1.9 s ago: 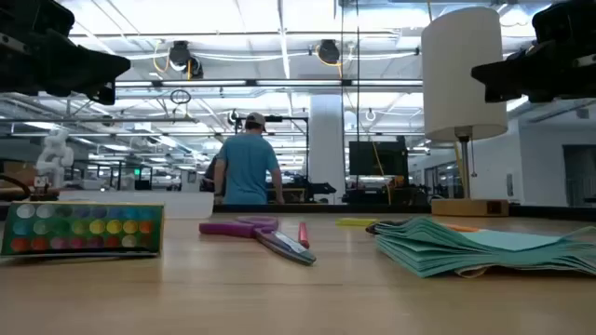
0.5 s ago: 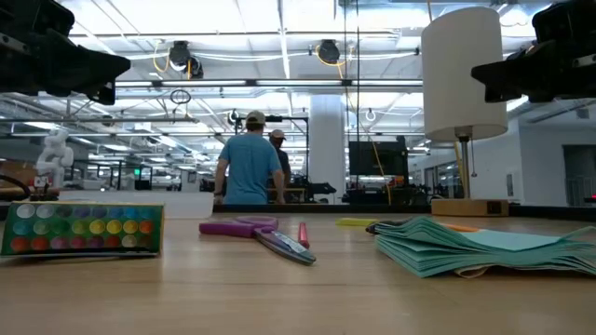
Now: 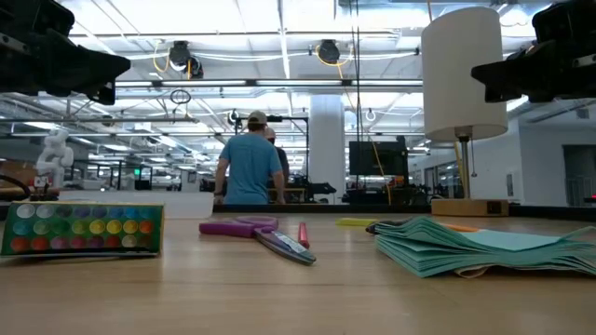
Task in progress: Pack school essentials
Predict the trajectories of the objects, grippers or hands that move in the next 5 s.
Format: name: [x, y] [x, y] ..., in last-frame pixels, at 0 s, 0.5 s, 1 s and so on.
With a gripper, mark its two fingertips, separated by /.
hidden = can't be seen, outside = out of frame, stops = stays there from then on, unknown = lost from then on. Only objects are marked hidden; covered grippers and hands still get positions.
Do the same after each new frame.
robot's left gripper: [127, 64]/[125, 62] [127, 64]/[125, 62] [127, 64]/[125, 62] [127, 64]/[125, 62] [127, 62]/[125, 61] [127, 62]/[125, 61] [127, 62]/[125, 61] [127, 62]/[125, 61] [124, 2]/[123, 1] outside outside
robot's right gripper: [475, 81]/[475, 81] [475, 81]/[475, 81] [475, 80]/[475, 80] [463, 28]/[463, 28] outside outside outside outside stops

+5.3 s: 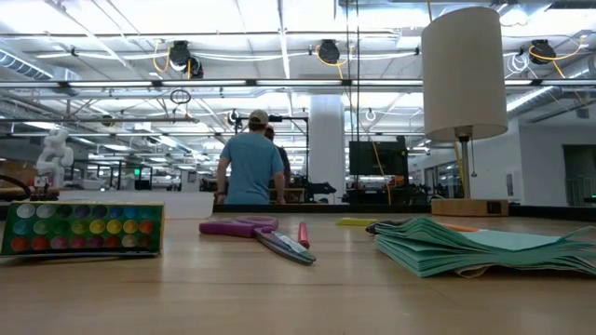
orange pencil: [453, 227] [453, 227] [453, 227] [453, 227] [453, 227] [453, 227] [453, 227] [458, 224] [447, 190] [432, 118] [447, 98]
robot's right gripper: outside outside [423, 46]/[435, 57] [413, 131]/[438, 142] [445, 189]/[487, 195] [464, 222]/[494, 223] [489, 244]/[502, 245] [488, 230]/[491, 230] [473, 186]/[476, 187] [458, 109]/[459, 111] [492, 101]/[492, 104]

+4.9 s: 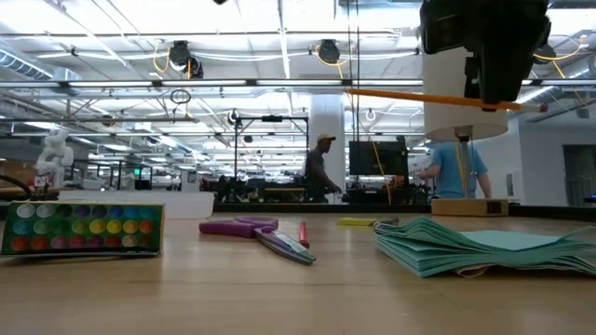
orange pencil: [447, 100] [449, 93] [438, 79] [429, 74] [423, 70] [423, 69] [423, 70] [422, 75] [325, 57] [236, 43] [176, 78]
robot's left gripper: outside [342, 40]/[345, 5] [365, 69]/[374, 44] [366, 65]/[370, 51] [362, 63]/[362, 59] [365, 62]/[367, 53] [368, 56]/[369, 52] [364, 57]/[365, 54] [284, 33]/[285, 31] [200, 23]/[201, 22] [147, 56]/[147, 56]
robot's right gripper: [491, 101]/[490, 104] [498, 99]/[497, 102] [487, 92]/[484, 95] [474, 86]/[472, 89] [463, 83]/[461, 86] [463, 83]/[461, 86] [463, 83]/[462, 86] [470, 65]/[457, 88] outside/[442, 43] outside/[427, 17] [417, 2]/[415, 27]

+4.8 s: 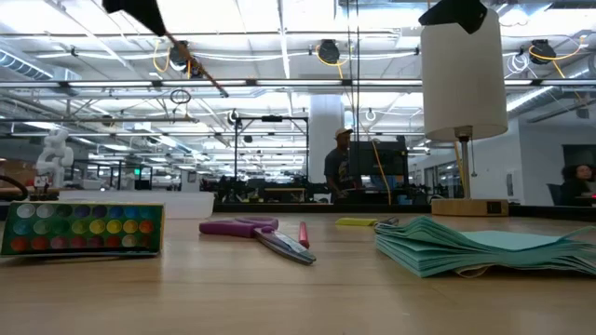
orange pencil: [188, 57] [159, 109] [149, 151] [173, 166] [176, 174] [180, 179] [178, 178] hidden hidden hidden hidden
white plastic tray: [136, 205] [136, 205] [136, 205] [138, 205] [151, 205] [156, 205] stops
robot's left gripper: [163, 36]/[164, 35] [133, 96]/[133, 95] [138, 132]/[139, 131] [154, 154]/[155, 154] [161, 163]/[162, 163] [163, 163]/[164, 163] [160, 164]/[162, 164] [154, 166]/[159, 166] [152, 169]/[159, 168] [173, 139]/[179, 133] [198, 85]/[204, 75]
robot's right gripper: outside/[420, 21] [411, 7]/[412, 30] outside/[408, 24] [400, 7]/[405, 28] [396, 10]/[402, 30] [396, 10]/[402, 30] [396, 10]/[402, 30] [396, 10]/[402, 30] [396, 10]/[402, 30] [397, 6]/[404, 31] [423, 17]/[427, 45]

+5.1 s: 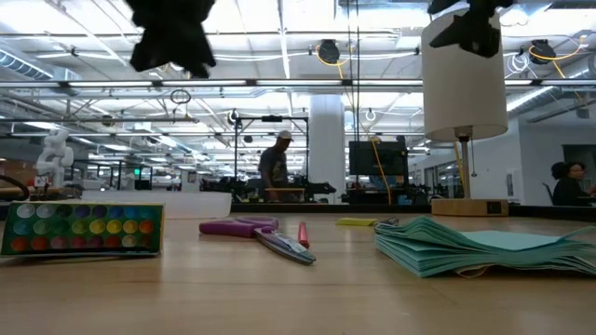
pink pen: [304, 234] [304, 234] [304, 234] [304, 234] [304, 234] [304, 234] [304, 234] [327, 237] [309, 237] [309, 224] [315, 173]
purple-handled scissors: [260, 235] [260, 235] [260, 235] [260, 235] [260, 235] [260, 235] [260, 235] [260, 235] [238, 235] [225, 235] [225, 235]
robot's left gripper: [211, 77]/[217, 67] [269, 79]/[281, 71] [320, 93]/[339, 79] [314, 125]/[354, 100] [308, 164]/[341, 151] [293, 180]/[320, 173] [297, 212]/[324, 207] [304, 236]/[330, 232] [318, 236]/[320, 236] [334, 221]/[339, 219] [343, 171]/[348, 169]
robot's right gripper: [430, 13]/[433, 43] outside/[462, 31] outside/[493, 26] stops

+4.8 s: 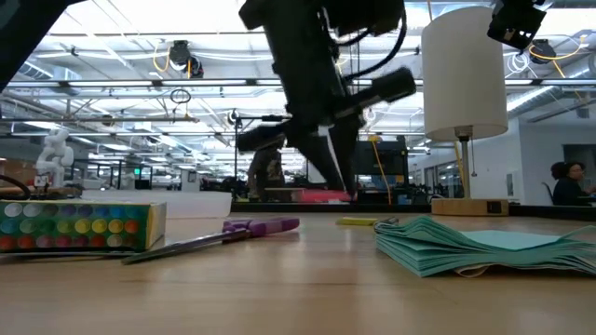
pink pen: [323, 196] [304, 137] [278, 98] [252, 90] [243, 90] [232, 105] [182, 124] [156, 157] [157, 181] [160, 190] hidden
robot's left gripper: [345, 196]/[349, 195] [335, 134]/[339, 133] [315, 109]/[318, 108] [275, 101]/[277, 100] [272, 102]/[274, 101] [262, 115]/[263, 115] [206, 133]/[207, 133] [180, 168]/[181, 168] [185, 188]/[186, 189] [191, 191]/[192, 191] [189, 192]/[193, 192]
robot's right gripper: outside/[493, 23] outside/[493, 23] outside/[493, 24] outside/[490, 27] [489, 4]/[480, 35] [482, 9]/[475, 39] [468, 10]/[465, 38] [460, 14]/[460, 42] [428, 7]/[433, 34] [398, 1]/[404, 30] [392, 5]/[399, 33]

